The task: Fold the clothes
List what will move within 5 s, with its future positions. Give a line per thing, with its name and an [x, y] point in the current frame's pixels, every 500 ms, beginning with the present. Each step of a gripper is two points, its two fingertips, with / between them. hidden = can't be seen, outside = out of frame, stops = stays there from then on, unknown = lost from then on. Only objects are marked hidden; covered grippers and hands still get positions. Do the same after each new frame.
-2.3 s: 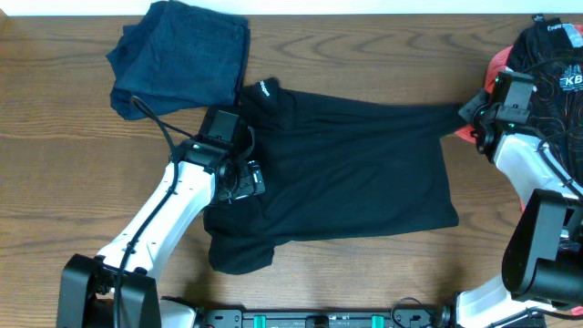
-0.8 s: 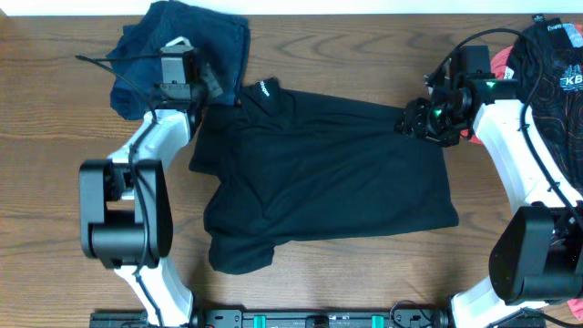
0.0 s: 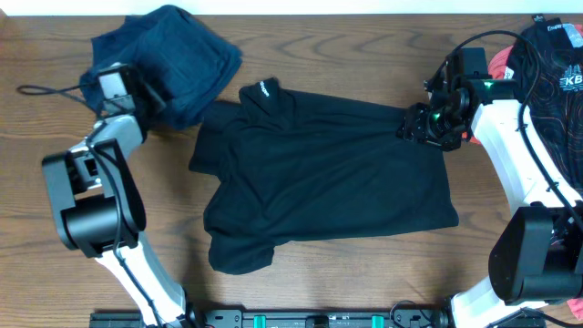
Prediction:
folded blue garment: [163, 66] [156, 71] [154, 71] [142, 67] [130, 64] [118, 60] stops
robot's left gripper: [140, 96]/[141, 95] [128, 99]/[129, 98] [182, 78]/[183, 78] [209, 86]/[210, 86] [200, 88]/[201, 88] [162, 68]/[163, 68] [157, 70]/[183, 58] [238, 84]/[273, 88] [258, 113]/[290, 106] [272, 118]/[298, 108] [277, 114]/[298, 105]
robot's right gripper: [399, 133]/[420, 140] [399, 134]/[421, 141] [396, 135]/[419, 141] [391, 136]/[415, 142] [391, 136]/[415, 142] [391, 139]/[415, 145] [383, 139]/[417, 146] stops

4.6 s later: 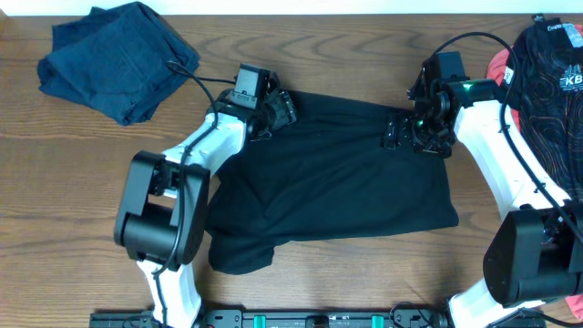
black t-shirt: [316, 173] [316, 173] [316, 173] [316, 170] [316, 166] [316, 164] stops
robot's left gripper: [272, 120]/[298, 109] [278, 112]/[297, 103] [284, 106]/[291, 103] [288, 101]/[288, 101] [286, 73]/[286, 73] [242, 30]/[245, 29] [200, 62]/[238, 51] [210, 109]/[225, 106] [213, 124]/[214, 124] [217, 137]/[218, 136] [219, 138]/[219, 138]
robot's right gripper: [383, 143]/[419, 149] [383, 143]/[419, 150] [383, 143]/[419, 150] [383, 143]/[419, 150] [383, 143]/[419, 149] [383, 143]/[419, 149] [376, 144]/[412, 149] [387, 145]/[403, 148] [392, 156]/[392, 156] [414, 133]/[414, 133] [409, 145]/[409, 145]

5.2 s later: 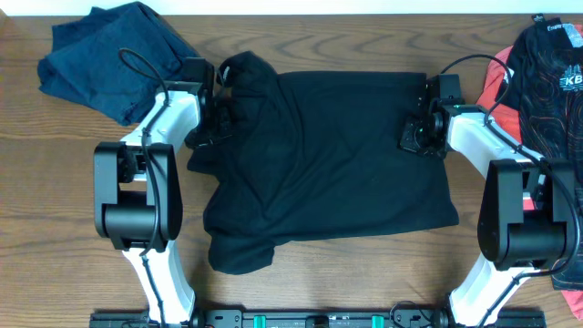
robot's left gripper: [216, 139]/[217, 139] [188, 143]/[188, 143] [178, 149]/[179, 148] [168, 148]/[171, 147] [224, 198]/[225, 198] [215, 210]/[216, 210] [209, 214]/[209, 214] [203, 234]/[204, 234] [194, 226]/[197, 224] [172, 239]/[211, 220] [187, 254]/[229, 238]
robot's right gripper: [409, 145]/[409, 145] [416, 142]/[416, 142] [427, 147]/[427, 147] [436, 136]/[451, 143] [408, 180]/[414, 182] [425, 199]/[428, 200] [430, 206]/[430, 206] [443, 222]/[443, 222] [452, 208]/[460, 214] [442, 197]/[465, 214] [437, 195]/[460, 212]

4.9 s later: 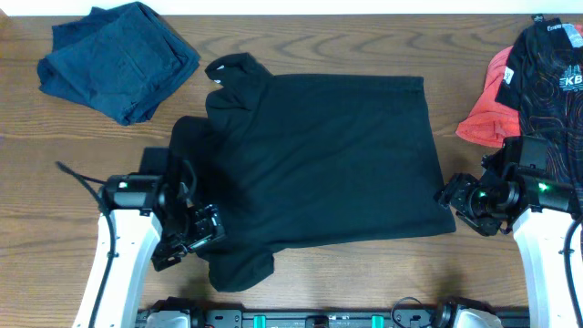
robot's left gripper: [181, 254]/[222, 236] [200, 273]/[240, 256] [210, 288]/[245, 270] [226, 285]/[229, 284] [229, 284]/[229, 283] [229, 283]/[230, 283] [229, 283]/[230, 283] [229, 283]/[230, 283] [228, 285]/[229, 284] [228, 284]/[229, 284] [235, 222]/[236, 222]
robot's right gripper: [437, 195]/[460, 213] [435, 196]/[460, 212] [434, 196]/[458, 211] [432, 196]/[456, 211] [433, 211]/[455, 228] [443, 232]/[462, 256] [443, 225]/[459, 250] [441, 228]/[454, 249] [445, 235]/[445, 235] [457, 248]/[457, 248] [466, 226]/[466, 226]

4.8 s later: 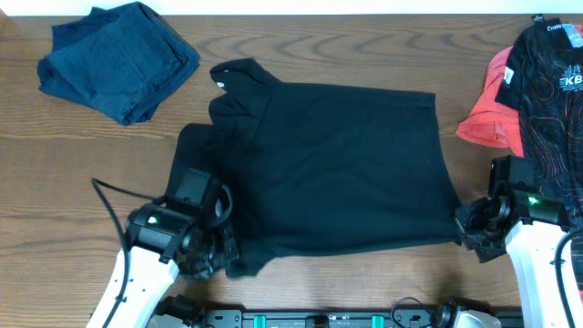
black t-shirt: [313, 171] [317, 156] [319, 147] stops
robot's left gripper: [233, 261]/[234, 261] [233, 189]/[234, 189] [235, 164]/[236, 163] [214, 146]/[230, 142] [199, 156]/[235, 148] [229, 173]/[262, 164] [240, 172]/[264, 165] [253, 163]/[257, 162] [260, 131]/[262, 131] [238, 133]/[273, 124] [223, 166]/[245, 160]
robot's right gripper: [465, 235]/[465, 235] [466, 209]/[467, 210] [462, 177]/[462, 179] [457, 162]/[461, 170] [446, 134]/[474, 164] [403, 144]/[434, 162] [389, 152]/[422, 166] [393, 154]/[427, 169] [394, 156]/[429, 171] [393, 164]/[428, 179] [397, 174]/[415, 181]

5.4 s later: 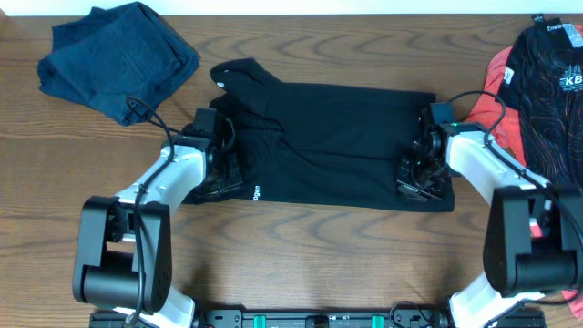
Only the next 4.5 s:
black t-shirt: [317, 146] [309, 156] [302, 165] [302, 169] stops
robot's left gripper: [223, 185]/[234, 182] [204, 200]/[213, 197] [204, 227]/[205, 227] [184, 212]/[207, 201] [165, 101]/[210, 85] [185, 88]/[221, 77] [178, 103]/[210, 92] [184, 115]/[213, 105] [195, 112]/[204, 108] [195, 112]/[204, 109]
robot's right gripper: [400, 193]/[406, 196] [403, 195]/[407, 196] [412, 203]/[412, 203] [413, 177]/[452, 201] [396, 151]/[435, 170] [394, 168]/[435, 183] [396, 167]/[437, 181] [396, 167]/[437, 181] [398, 146]/[435, 159] [405, 85]/[440, 96]

